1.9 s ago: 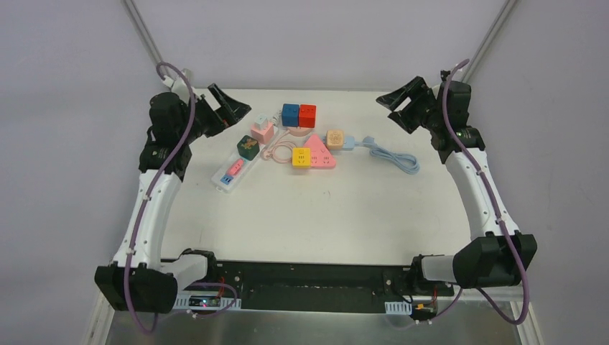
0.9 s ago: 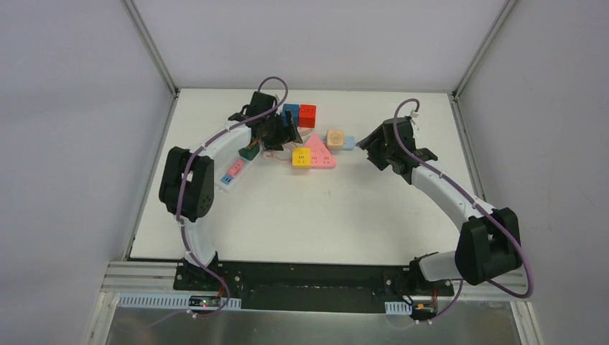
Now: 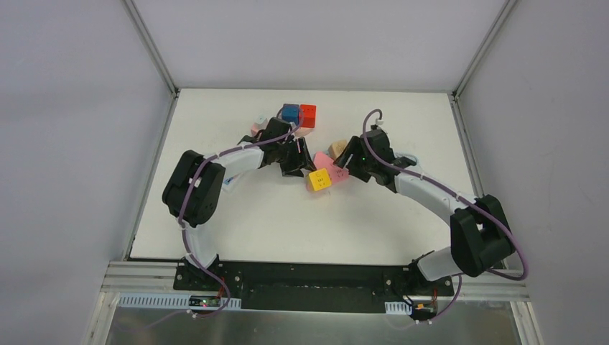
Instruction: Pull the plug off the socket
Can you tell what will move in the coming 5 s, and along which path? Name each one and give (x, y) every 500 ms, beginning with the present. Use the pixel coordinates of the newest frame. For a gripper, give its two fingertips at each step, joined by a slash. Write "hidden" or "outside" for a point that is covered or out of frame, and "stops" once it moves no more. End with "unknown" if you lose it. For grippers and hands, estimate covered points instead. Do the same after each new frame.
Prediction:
yellow cube adapter: (320, 180) (320, 180) (320, 180) (319, 180) (321, 186) (322, 186) (322, 189) (324, 190) stops
robot's left gripper: (306, 173)/(317, 168) (301, 159)/(315, 155) (303, 164)/(317, 159) (310, 163)/(321, 157) (313, 172)/(320, 170) (312, 174)/(318, 172) (312, 177)/(317, 175) (315, 180)/(319, 179) stops
robot's right gripper: (335, 162)/(348, 170) (315, 173)/(335, 176) (310, 181)/(329, 178) (311, 179)/(327, 176) (310, 187)/(330, 181) (314, 187)/(329, 182) (314, 191)/(329, 185) (318, 192)/(332, 186) stops

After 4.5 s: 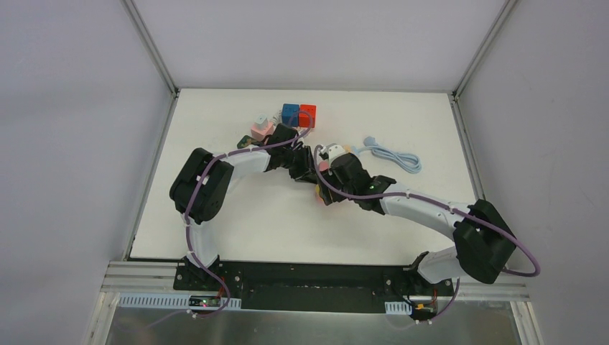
yellow cube adapter: (326, 192) (327, 192) (327, 190) (329, 188) (330, 189) (330, 186) (340, 171) (392, 167) (412, 186) (412, 193) (414, 193)
robot's left gripper: (316, 183)/(320, 181) (317, 183)/(320, 182) (318, 182)/(321, 181) (318, 183)/(322, 181) (320, 182)/(323, 181) (320, 183)/(323, 182) (320, 181)/(324, 180) (305, 179)/(322, 176) (285, 169)/(309, 167) (273, 169)/(297, 169) (274, 175)/(297, 176)
robot's right gripper: (320, 194)/(334, 186) (320, 196)/(334, 188) (322, 194)/(336, 187) (323, 193)/(337, 186) (324, 194)/(338, 186) (324, 191)/(339, 185) (331, 164)/(346, 162) (387, 157)/(401, 167) (407, 182)/(415, 197) (418, 175)/(431, 198) (378, 149)/(398, 164)

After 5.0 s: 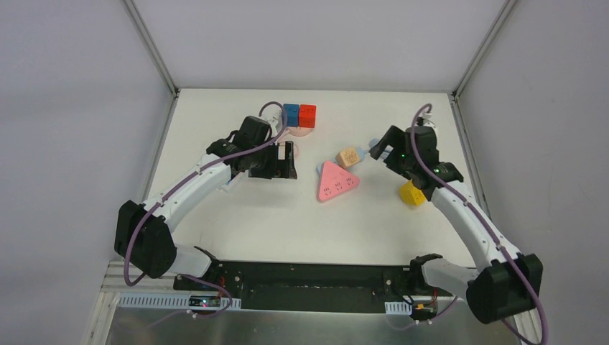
pink triangular socket adapter: (336, 182) (336, 182) (336, 182) (320, 180) (317, 180) (320, 180) (319, 184) (318, 187) stops
beige cube adapter: (349, 157) (349, 157) (348, 156) (336, 156) (335, 155) hidden (337, 159) hidden (333, 161) hidden (316, 155)
light blue power strip: (341, 162) (341, 162) (341, 162) (329, 161) hidden (328, 161) (328, 164) hidden (324, 168) stops
robot's left gripper: (274, 175)/(297, 176) (291, 176)/(313, 171) (305, 170)/(325, 162) (305, 168)/(325, 161) (303, 170)/(317, 165) (306, 169)/(312, 167) (305, 173)/(314, 170) (302, 179)/(310, 177) (301, 181)/(308, 179) stops
robot's right gripper: (372, 150)/(393, 163) (343, 156)/(365, 155) (338, 157)/(353, 153) (324, 157)/(339, 154) (321, 159)/(341, 157) (325, 160)/(340, 158) (325, 165)/(339, 162) (323, 170)/(338, 168) (321, 170)/(336, 166) (319, 172)/(334, 169) (308, 162)/(322, 159)

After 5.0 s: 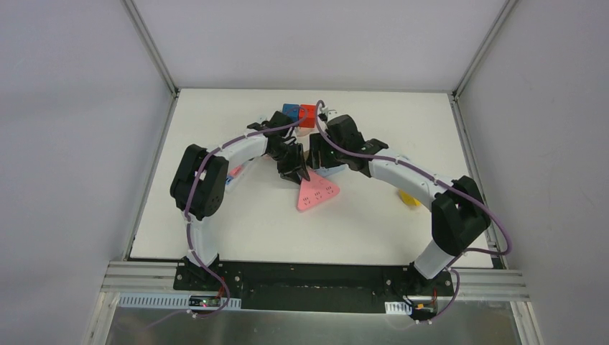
beige cube adapter: (316, 155) (362, 140) (397, 144) (391, 143) (393, 145) hidden (393, 145) stops
robot's left gripper: (300, 183)/(307, 181) (295, 177)/(316, 172) (291, 161)/(313, 160) (281, 156)/(304, 156) (280, 151)/(303, 151) (290, 165)/(302, 163) (294, 175)/(302, 173) (294, 176)/(300, 174) (294, 177)/(300, 175) stops
robot's right gripper: (308, 161)/(323, 159) (355, 141)/(370, 147) (392, 137)/(401, 150) (385, 135)/(397, 151) (396, 126)/(412, 143) (350, 162)/(361, 169) (335, 167)/(343, 172) (325, 175)/(341, 184) (318, 185)/(330, 198) (314, 186)/(319, 195) (321, 180)/(323, 186)

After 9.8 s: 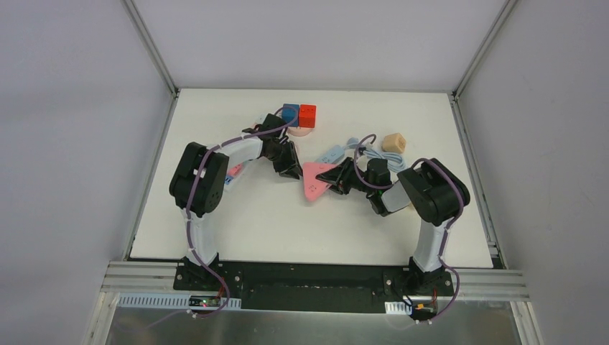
pink triangular socket adapter: (319, 178) (320, 177) (318, 169) (330, 162) (354, 177) (364, 193) stops
white power strip: (246, 158) (246, 158) (246, 158) (246, 158) (246, 158) (246, 158) (246, 158) (246, 158) (248, 159) (256, 161) (259, 161)
robot's left gripper: (299, 178)/(303, 176) (300, 178)/(304, 176) (301, 179)/(305, 177) (301, 177)/(306, 175) (292, 161)/(305, 158) (254, 140)/(279, 135) (227, 137)/(250, 127) (200, 150)/(217, 136) (220, 169)/(229, 161) (235, 183)/(241, 176) (233, 184)/(241, 176)
robot's right gripper: (317, 177)/(318, 181) (319, 172)/(319, 178) (317, 168)/(318, 171) (330, 159)/(331, 162) (352, 173)/(356, 178) (361, 189)/(369, 198) (378, 164)/(393, 180) (374, 155)/(389, 169) (355, 154)/(369, 164) (330, 154)/(345, 161) (263, 169)/(282, 170)

